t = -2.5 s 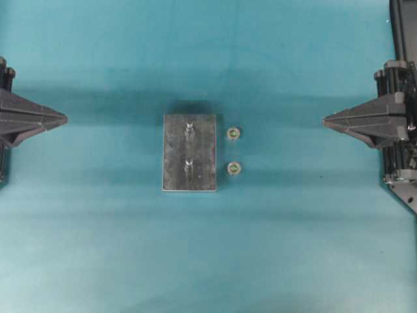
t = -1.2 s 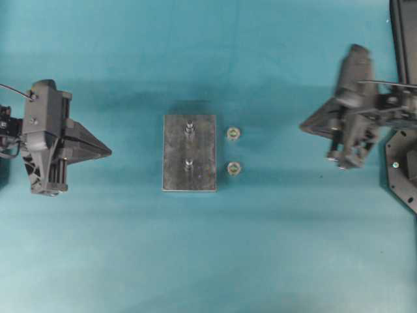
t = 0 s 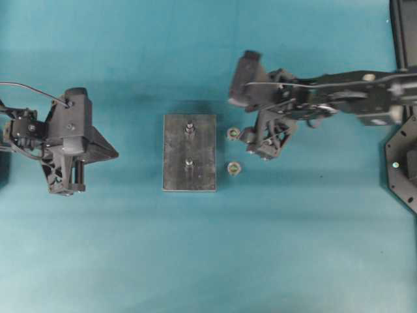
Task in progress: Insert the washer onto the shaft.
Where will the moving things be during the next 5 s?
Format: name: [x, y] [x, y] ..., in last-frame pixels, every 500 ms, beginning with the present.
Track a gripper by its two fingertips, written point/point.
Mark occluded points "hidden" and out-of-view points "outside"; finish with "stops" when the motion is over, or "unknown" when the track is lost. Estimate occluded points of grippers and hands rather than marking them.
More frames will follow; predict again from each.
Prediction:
metal washer: [233, 133] [233, 133] [233, 133] [233, 133] [233, 132] [233, 131] [225, 129] [204, 124] [191, 124] [190, 126] [189, 129]
left gripper: [118, 154]/[118, 156] [120, 155]/[120, 157] [121, 155]/[121, 157] [123, 155]/[123, 157] [124, 154]/[124, 156] [125, 154]/[125, 156] [126, 154]/[126, 156] stops
right gripper: [244, 119]/[241, 136] [235, 123]/[233, 141] [234, 125]/[233, 143] [234, 126]/[233, 141] [233, 126]/[232, 139] [233, 126]/[232, 137] [224, 123]/[224, 133] [205, 119]/[206, 129] [191, 118]/[191, 129] [190, 121]/[190, 134] [189, 123]/[189, 138]

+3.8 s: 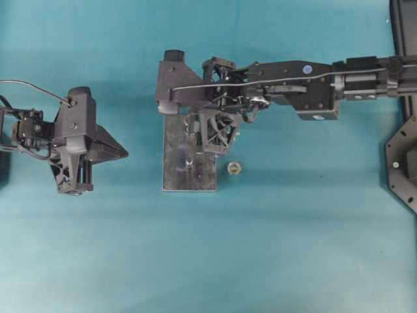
metal washer: [234, 168] [234, 168] [234, 168] [234, 168] [234, 168] [234, 168] [234, 168] [234, 168] [234, 168] [234, 168] [221, 165]
right gripper: [191, 117]/[192, 128] [190, 120]/[190, 132] [189, 123]/[189, 136] [189, 124]/[188, 139] [189, 119]/[188, 138] [215, 129]/[213, 147] [231, 151]/[230, 168] [236, 159]/[235, 178] [234, 160]/[234, 179] [233, 162]/[234, 176] [221, 160]/[222, 170]

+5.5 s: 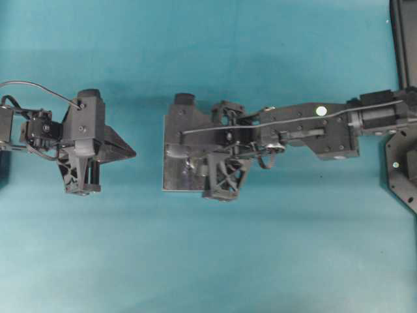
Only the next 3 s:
right gripper: [195, 158]/[196, 168] [187, 157]/[188, 168] [187, 157]/[188, 168] [187, 161]/[187, 176] [188, 159]/[187, 177] [188, 161]/[188, 179] [187, 166]/[188, 185]

